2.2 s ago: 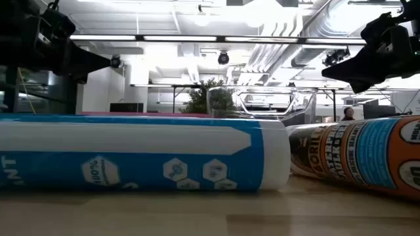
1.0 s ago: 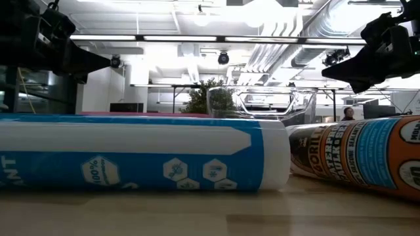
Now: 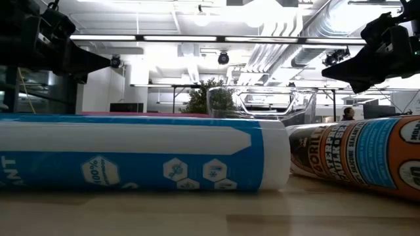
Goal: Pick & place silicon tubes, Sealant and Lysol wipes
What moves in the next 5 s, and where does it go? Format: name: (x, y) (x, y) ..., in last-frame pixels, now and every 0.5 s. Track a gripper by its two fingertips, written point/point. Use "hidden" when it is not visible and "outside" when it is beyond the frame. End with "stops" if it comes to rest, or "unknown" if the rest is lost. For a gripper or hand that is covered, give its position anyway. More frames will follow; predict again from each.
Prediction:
robot's left gripper: (108, 65)/(108, 65) (108, 65)/(108, 65) (108, 61)/(108, 61) (112, 63)/(112, 63) (107, 30)/(106, 23) (88, 25)/(93, 10) (56, 33)/(66, 23) outside outside outside outside

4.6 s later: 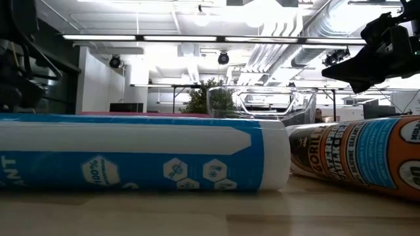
blue and white silicone sealant tube: hidden hidden hidden (50, 65) (91, 82) (127, 99) (127, 103) hidden hidden hidden hidden
robot's left gripper: outside outside outside (66, 81)/(83, 71) (124, 89)/(138, 78) (139, 116)/(155, 106) (131, 121)/(152, 110) (134, 119)/(156, 106) (160, 69)/(161, 68) (134, 55)/(134, 55) (115, 49)/(115, 49)

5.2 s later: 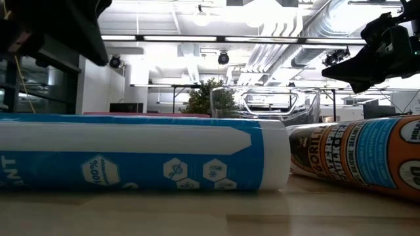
robot's left gripper: (104, 64)/(104, 64) (133, 36)/(133, 36) (169, 9)/(169, 9) (165, 20)/(165, 20) (118, 8)/(118, 8) (97, 17)/(97, 17) (91, 16)/(91, 16) (89, 17)/(89, 17) (83, 22)/(83, 22) (75, 20)/(75, 20) (73, 21)/(73, 21)
robot's right gripper: (322, 76)/(322, 76) (322, 76)/(322, 76) (326, 63)/(326, 63) (374, 64)/(374, 64) outside outside outside outside outside outside outside

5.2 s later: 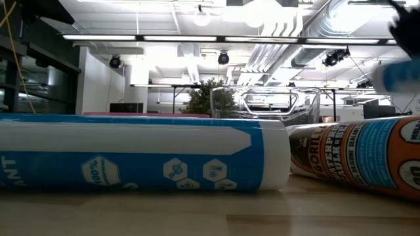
blue and white silicone sealant tube: (410, 77) (319, 4) (223, 20) (162, 51) (162, 82) (167, 95) (165, 102) (163, 107) hidden hidden hidden
robot's right gripper: outside outside/(301, 19) (194, 5)/(204, 27) (143, 37)/(155, 56) (151, 79)/(166, 94) (158, 93)/(173, 106) (158, 95)/(174, 108) (155, 91)/(176, 109) (149, 85)/(169, 104) (150, 63)/(168, 84) (148, 48)/(163, 71)

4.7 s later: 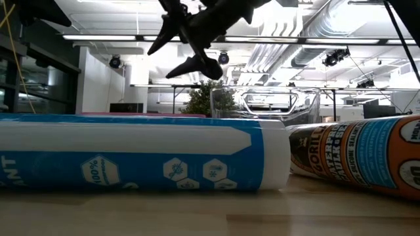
blue and white silicone sealant tube: (126, 153) (126, 153) (126, 153) (126, 153) (126, 153) (126, 153) (126, 153) (126, 153) (142, 150) (144, 123) (136, 80)
robot's left gripper: (69, 23)/(69, 23) (69, 23)/(69, 23) (69, 23)/(69, 23) (69, 23)/(69, 23) (66, 24)/(66, 24) (63, 27)/(63, 27) (62, 28)/(62, 28) (61, 29)/(61, 29) stops
robot's right gripper: (150, 55)/(166, 77) (149, 39)/(164, 62) (180, 5)/(183, 35) outside/(197, 12) outside/(197, 47) (218, 65)/(211, 102) (235, 181)/(224, 181) (235, 195)/(229, 190) (248, 194)/(242, 197) (218, 42)/(230, 84) (196, 30)/(215, 67)

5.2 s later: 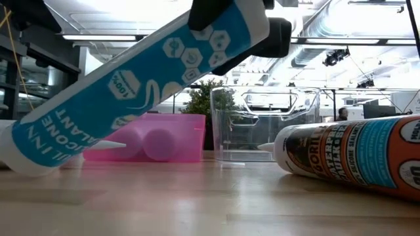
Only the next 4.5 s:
blue and white silicone sealant tube: (135, 83) (136, 87) (136, 87) (132, 89) (129, 89) (126, 88) (123, 88) (132, 73) (143, 55) (154, 36)
robot's left gripper: (59, 30)/(59, 30) (56, 54)/(56, 53) (60, 76)/(52, 56) (68, 85)/(50, 55) (85, 102)/(59, 77) (110, 121)/(70, 102) (114, 148)/(71, 138) (96, 156)/(64, 151) (91, 151)/(55, 148) (131, 100)/(105, 96)
robot's right gripper: (199, 33)/(218, 71) (189, 44)/(209, 76) (189, 45)/(208, 76) (186, 47)/(205, 77) (184, 45)/(202, 76) (180, 44)/(199, 76) (178, 43)/(198, 75) (177, 37)/(196, 72) (166, 17)/(195, 74) (138, 5)/(165, 58)

